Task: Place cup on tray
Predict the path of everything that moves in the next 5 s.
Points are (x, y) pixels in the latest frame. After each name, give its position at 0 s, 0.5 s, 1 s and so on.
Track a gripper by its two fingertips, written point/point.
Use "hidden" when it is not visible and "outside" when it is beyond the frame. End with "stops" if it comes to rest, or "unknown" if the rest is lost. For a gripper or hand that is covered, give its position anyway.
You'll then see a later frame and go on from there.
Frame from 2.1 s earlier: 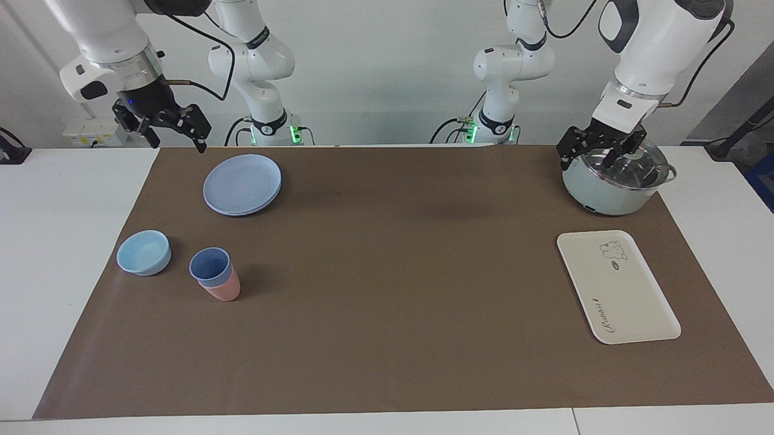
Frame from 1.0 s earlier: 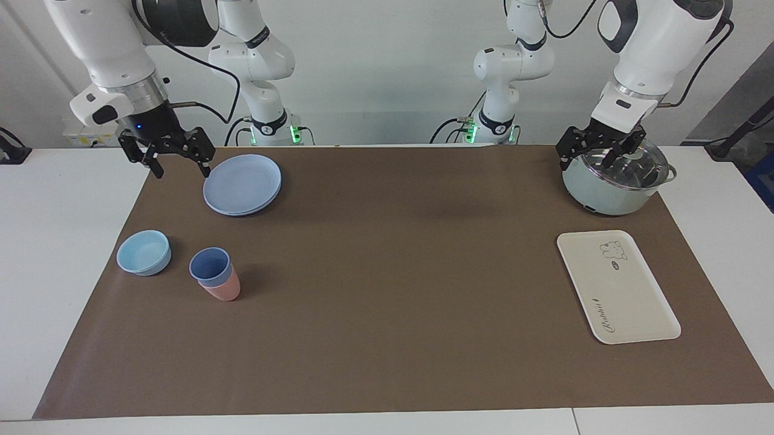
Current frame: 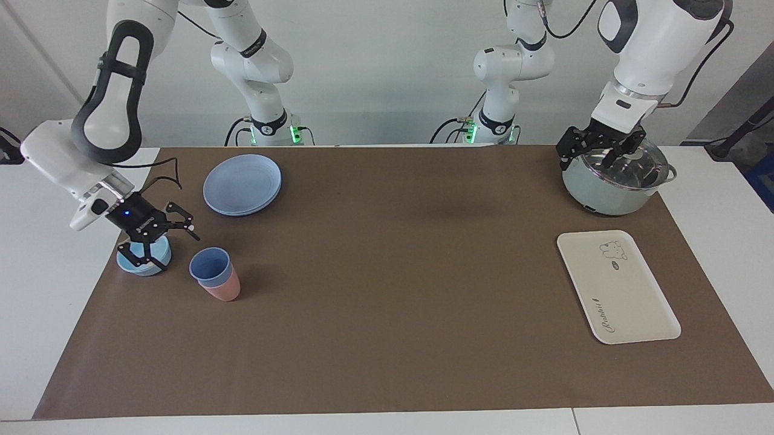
blue cup: (214, 271) (214, 271) (217, 272) (221, 274) (221, 270) (249, 231) (309, 193) (347, 187) (351, 191) (352, 193) (360, 193)
pink cup: (220, 279) (220, 279) (223, 280) (227, 281) (227, 278) (249, 240) (300, 201) (334, 192) (338, 196) stops
robot's left gripper: (565, 167)/(605, 165) (565, 167)/(605, 164) (567, 167)/(607, 164) (567, 167)/(607, 164) (567, 167)/(606, 164) (531, 178)/(562, 178) (451, 198)/(474, 198) (391, 201)/(414, 202) (364, 187)/(385, 190) (367, 188)/(371, 189) (377, 192)/(378, 192)
robot's right gripper: (166, 268)/(197, 241) (190, 286)/(216, 257) (204, 296)/(230, 267) (219, 298)/(241, 271) (222, 294)/(244, 268) (223, 248)/(246, 221) (299, 216)/(319, 192) (326, 207)/(345, 185) (330, 215)/(348, 192) stops

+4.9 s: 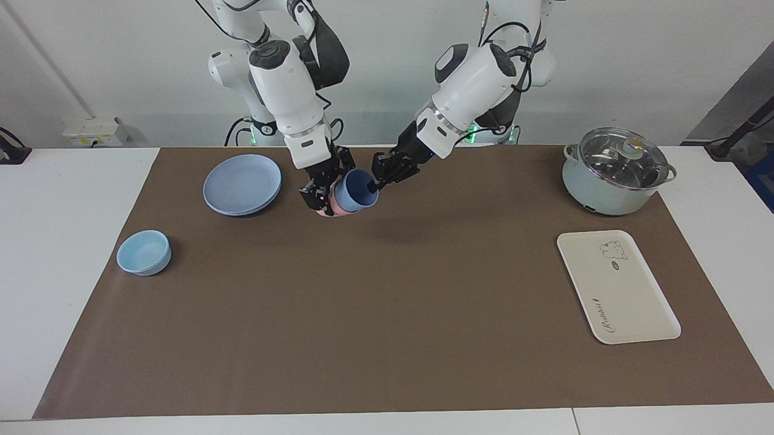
blue cup: (353, 192) (384, 196) (546, 232) (621, 236) (630, 252) (630, 263) (632, 268) stops
pink cup: (339, 198) (337, 200) (267, 221) (232, 257) (214, 265) (212, 271) (216, 275) stops
robot's left gripper: (371, 190)/(374, 190) (438, 201)/(440, 201) (571, 227)/(572, 227) (652, 226)/(654, 226) (651, 247)/(653, 247) (649, 260)/(650, 260) (651, 263)/(660, 261) (649, 256)/(675, 252) (645, 210)/(674, 209) (584, 180)/(626, 181) (573, 171)/(613, 170)
robot's right gripper: (331, 215)/(350, 192) (323, 220)/(343, 197) (256, 239)/(284, 215) (228, 277)/(256, 251) (204, 283)/(231, 259) (205, 289)/(229, 266) (210, 293)/(234, 270) (210, 294)/(237, 268) (206, 293)/(235, 266) (195, 275)/(226, 246) (184, 245)/(218, 218)

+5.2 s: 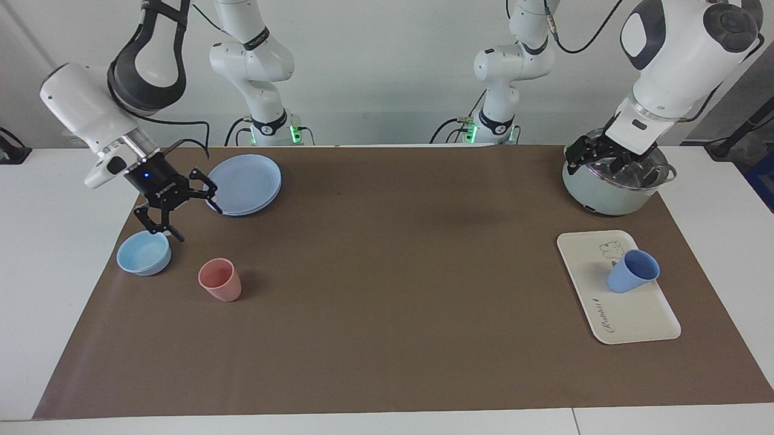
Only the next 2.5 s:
robot's left gripper: (573, 171)/(612, 168) (585, 188)/(626, 185) (571, 191)/(612, 189) (563, 192)/(603, 189) (570, 190)/(611, 185) (574, 181)/(616, 175)
robot's right gripper: (186, 236)/(223, 212) (177, 212)/(221, 201) (163, 177)/(207, 176) (149, 148)/(193, 149) stops

